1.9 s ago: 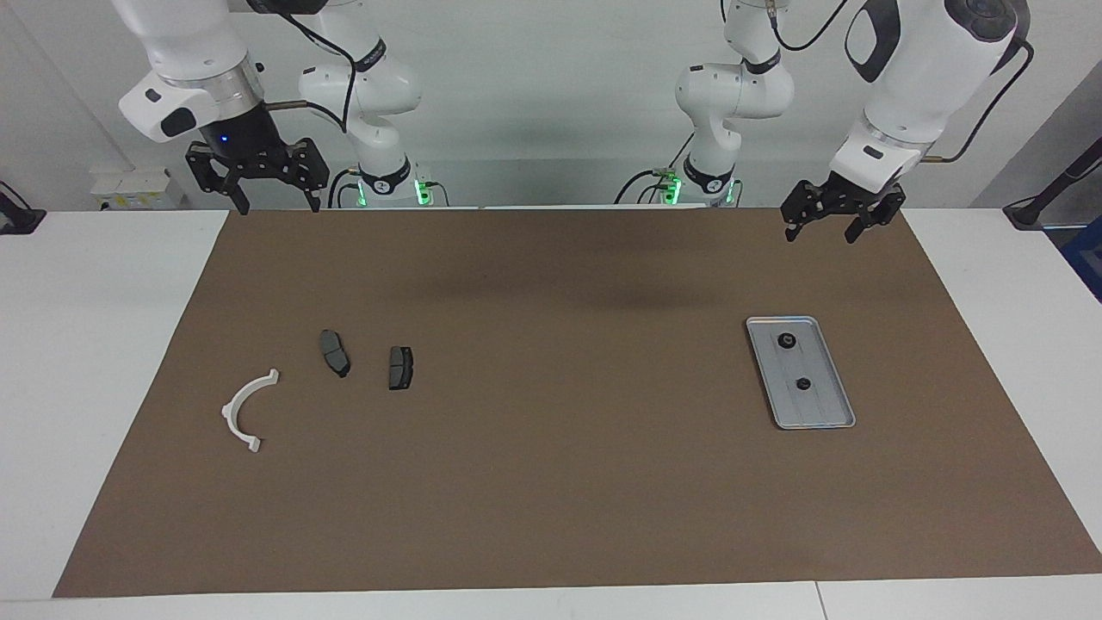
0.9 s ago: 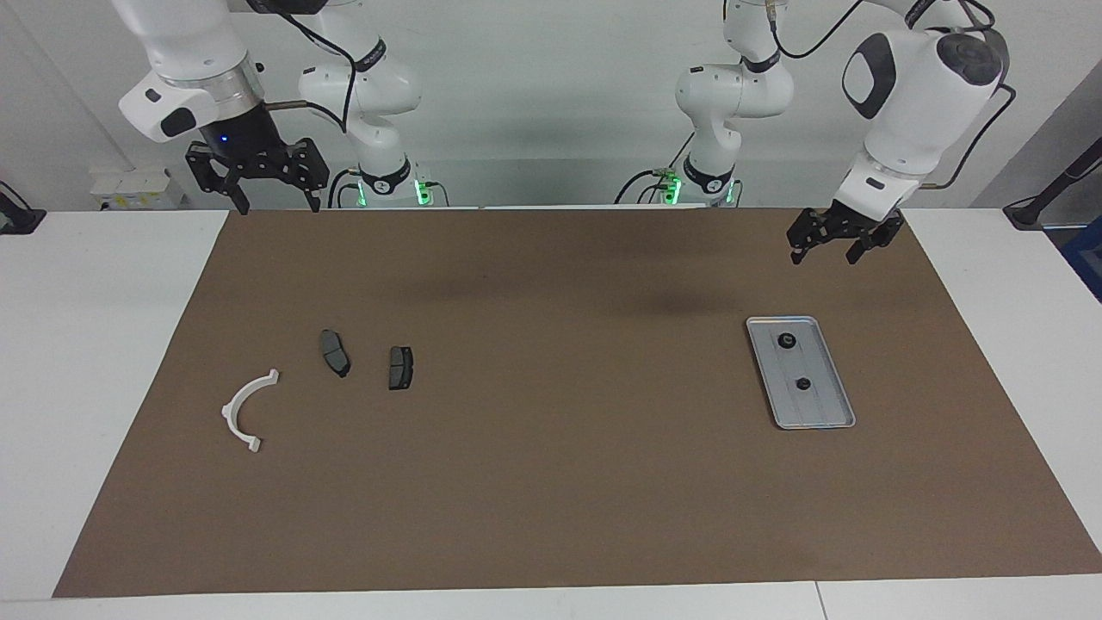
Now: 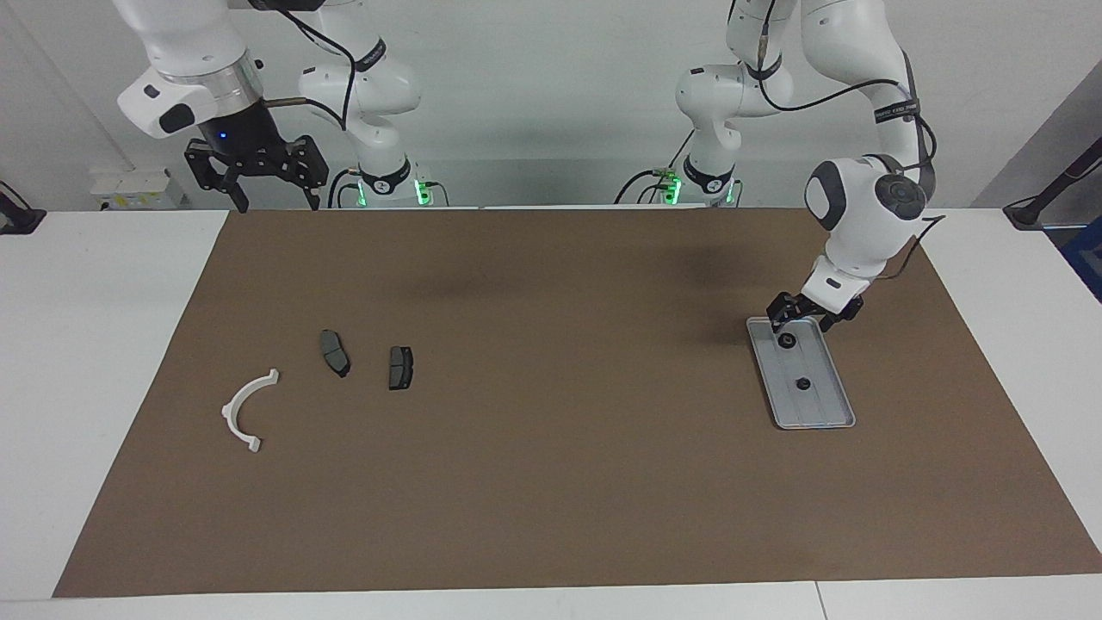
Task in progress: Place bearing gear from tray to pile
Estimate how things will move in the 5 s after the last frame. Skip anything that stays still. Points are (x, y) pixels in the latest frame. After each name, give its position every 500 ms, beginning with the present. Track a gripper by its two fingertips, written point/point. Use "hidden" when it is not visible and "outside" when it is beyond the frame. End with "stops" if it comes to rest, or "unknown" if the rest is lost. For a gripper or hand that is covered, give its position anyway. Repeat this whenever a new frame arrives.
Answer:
larger black bearing gear: (787, 341) (787, 341) (787, 341) (787, 341) (787, 341) (747, 334) (611, 328) (590, 351) (584, 358) stops
robot's left gripper: (778, 331)/(822, 329) (772, 344)/(815, 342) (769, 344)/(811, 342) (767, 342)/(807, 340) (775, 343)/(793, 342) (776, 339)/(792, 336) (587, 330)/(603, 324) (578, 361)/(593, 355) (575, 363)/(589, 357) (611, 358)/(656, 342) (799, 344)/(848, 336)
robot's right gripper: (247, 208)/(313, 206) (242, 204)/(309, 202) (241, 209)/(307, 208) (260, 255)/(322, 254) (300, 298)/(355, 302) (364, 326)/(416, 330) (365, 331)/(416, 337) (363, 332)/(414, 338) (377, 343)/(428, 348) (387, 353)/(437, 358) (466, 338)/(511, 350)

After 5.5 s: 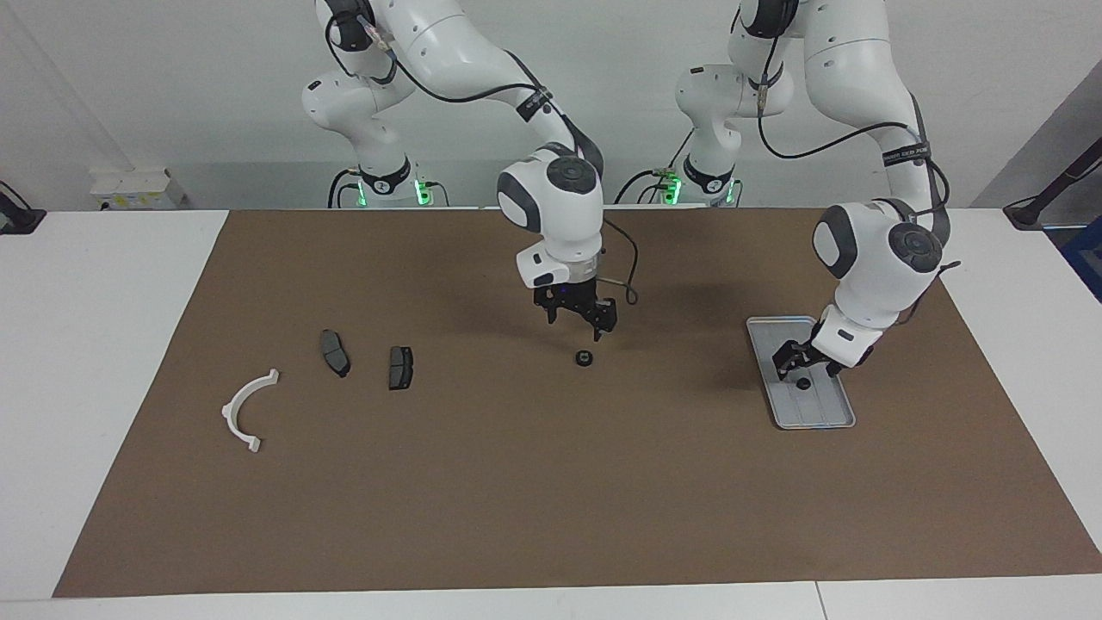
larger black bearing gear: (584, 358) (584, 358) (584, 358) (583, 358) (571, 356) (488, 358) (358, 378) (316, 426) (314, 446) stops
smaller black bearing gear: (802, 382) (802, 382) (802, 382) (802, 382) (802, 382) (802, 382) (764, 375) (647, 352) (598, 357) (586, 363) (585, 363)
robot's left gripper: (785, 377)/(830, 373) (787, 377)/(832, 374) (782, 377)/(823, 374) (785, 380)/(821, 378) (784, 383)/(820, 381) (788, 386)/(813, 385) (795, 380)/(806, 379) (657, 356)/(668, 352) (585, 359)/(596, 355) stops
robot's right gripper: (553, 323)/(594, 339) (561, 345)/(601, 362) (561, 348)/(597, 365) (563, 351)/(592, 364) (567, 354)/(582, 361) (480, 351)/(499, 357) (323, 383)/(346, 381) (301, 430)/(322, 428) (304, 452)/(325, 449) (303, 452)/(325, 449) (289, 440)/(342, 433)

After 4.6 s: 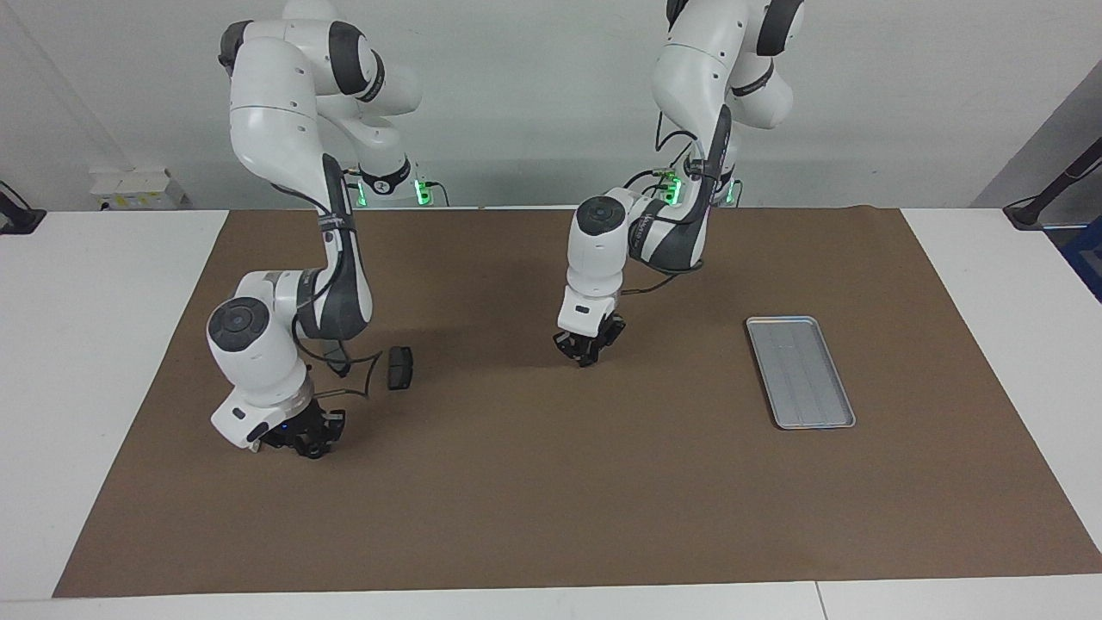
smaller black bearing gear: (585, 363) (585, 363) (585, 363) (585, 363) (585, 363) (585, 363) (585, 363) (585, 363) (581, 364) (511, 373) (403, 401)
robot's left gripper: (580, 366)/(591, 362) (583, 366)/(593, 362) (573, 372)/(604, 361) (683, 370)/(730, 351) (915, 263)/(967, 249) (929, 195)/(986, 186) (838, 237)/(894, 233) (809, 252)/(865, 250) stops
robot's right gripper: (302, 452)/(325, 449) (291, 431)/(346, 423) (351, 365)/(407, 368) (449, 330)/(498, 346) (517, 323)/(563, 341) (558, 349)/(598, 371) (566, 355)/(606, 375) (567, 357)/(602, 375) (579, 365)/(589, 370) (511, 371)/(523, 376) (371, 409)/(385, 409)

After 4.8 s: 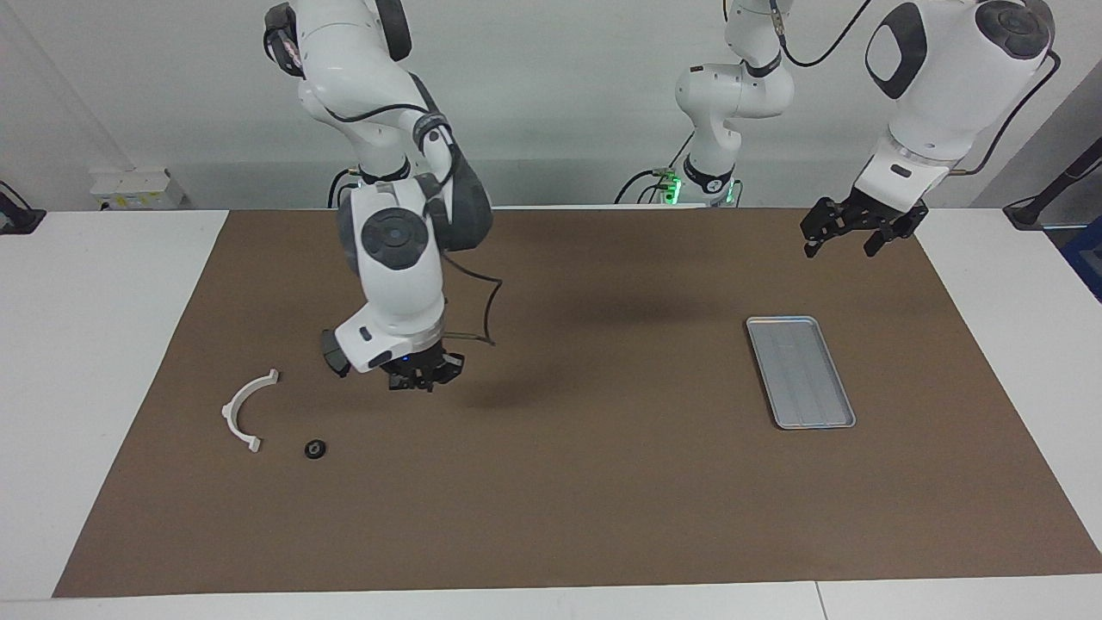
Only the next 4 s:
smaller black bearing gear: (422, 382) (375, 427) (360, 446) stops
robot's right gripper: (415, 385)/(429, 388) (352, 435)/(365, 435) (355, 452)/(368, 452) (344, 449)/(379, 450) (331, 446)/(383, 447) (302, 403)/(358, 406) (272, 218)/(335, 221) (280, 197)/(341, 200) (277, 215)/(338, 219)

